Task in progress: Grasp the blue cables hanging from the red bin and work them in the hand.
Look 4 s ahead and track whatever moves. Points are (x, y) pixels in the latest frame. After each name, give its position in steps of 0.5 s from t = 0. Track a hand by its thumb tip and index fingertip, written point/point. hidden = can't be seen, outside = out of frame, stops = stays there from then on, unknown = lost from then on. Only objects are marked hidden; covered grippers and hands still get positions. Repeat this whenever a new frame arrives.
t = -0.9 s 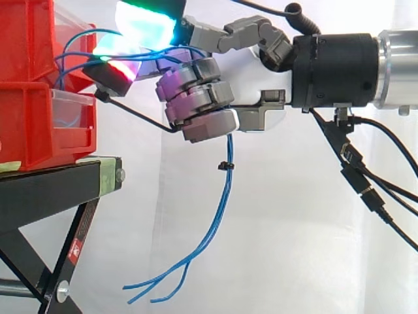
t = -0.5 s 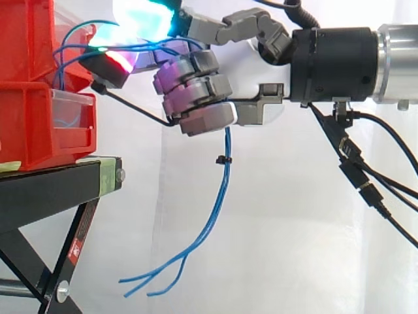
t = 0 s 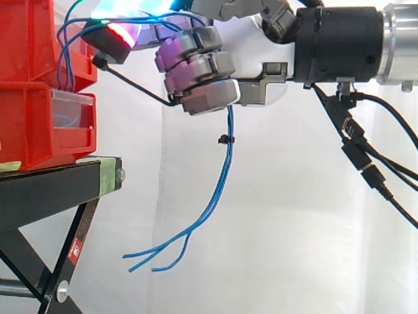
blue cable bundle: (178, 120) (185, 103) (197, 125) (204, 137) (205, 139) (205, 139) (205, 139) (201, 139) (201, 139)
five-fingered robot hand: (122, 0)/(108, 8) (127, 0)/(112, 0) (135, 10)/(122, 26) (138, 27)/(127, 44) (139, 30)/(129, 47) (139, 29)/(129, 46) (139, 32)/(129, 48) (138, 36)/(131, 51) (138, 37)/(131, 51)

